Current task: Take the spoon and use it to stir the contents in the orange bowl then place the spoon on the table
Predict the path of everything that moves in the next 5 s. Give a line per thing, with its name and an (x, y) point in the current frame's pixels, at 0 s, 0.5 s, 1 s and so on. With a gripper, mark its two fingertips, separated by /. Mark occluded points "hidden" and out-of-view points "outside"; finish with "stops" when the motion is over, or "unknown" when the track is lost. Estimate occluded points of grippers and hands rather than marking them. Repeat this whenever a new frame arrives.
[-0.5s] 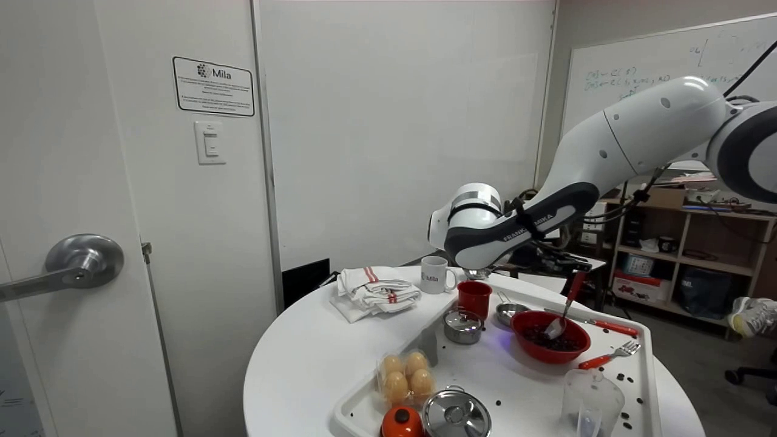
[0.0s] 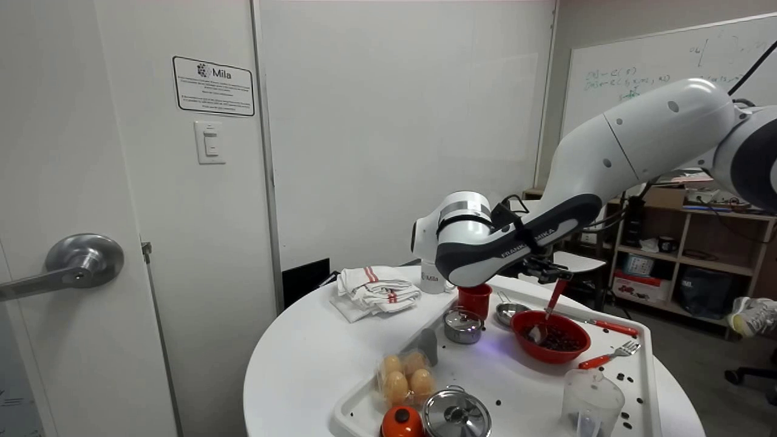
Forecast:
red-handled spoon: (548, 312) (554, 314) (561, 316) (569, 311) (568, 310) (551, 311) (548, 314) (551, 313) (552, 309) (549, 307) (541, 306)
orange-red bowl with beans: (550, 336) (551, 336) (551, 336) (554, 329) (555, 328) (539, 329) (533, 329) (535, 328) (539, 327) (539, 326) (530, 327)
gripper: (567, 269)/(571, 273) (565, 274)/(570, 278) (586, 279)/(590, 282) (599, 276)/(601, 279) (598, 276)/(600, 280) (576, 279)/(579, 283) (573, 282)/(576, 286) (592, 283)/(595, 287) (594, 277)/(596, 281) (574, 277)/(577, 281) (567, 277)/(570, 282)

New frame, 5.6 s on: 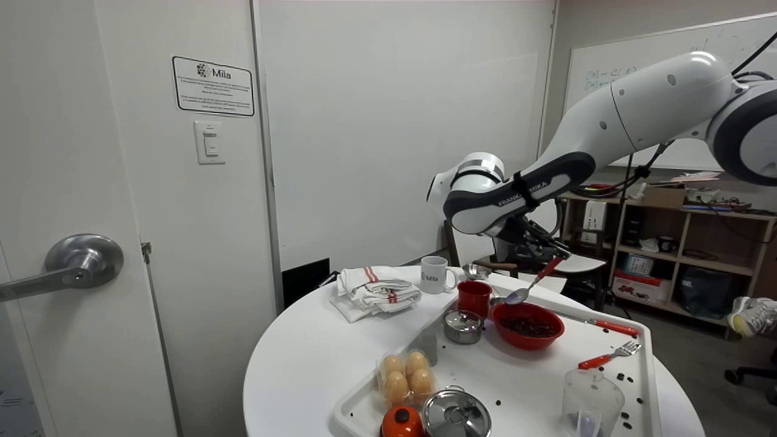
red-handled spoon: (534, 282) (528, 273) (519, 268) (515, 251) (525, 254) (553, 275) (596, 295) (615, 314) (607, 326) (595, 330) (583, 332)
gripper: (567, 251)/(569, 255) (564, 247)/(565, 251) (558, 253)/(557, 257) (556, 243)/(554, 246) (562, 248)/(560, 250) (596, 271)/(595, 274) (656, 290)/(655, 294) (673, 306)/(673, 309) (664, 322)/(664, 326) (646, 332)/(645, 335) (630, 337)/(628, 341)

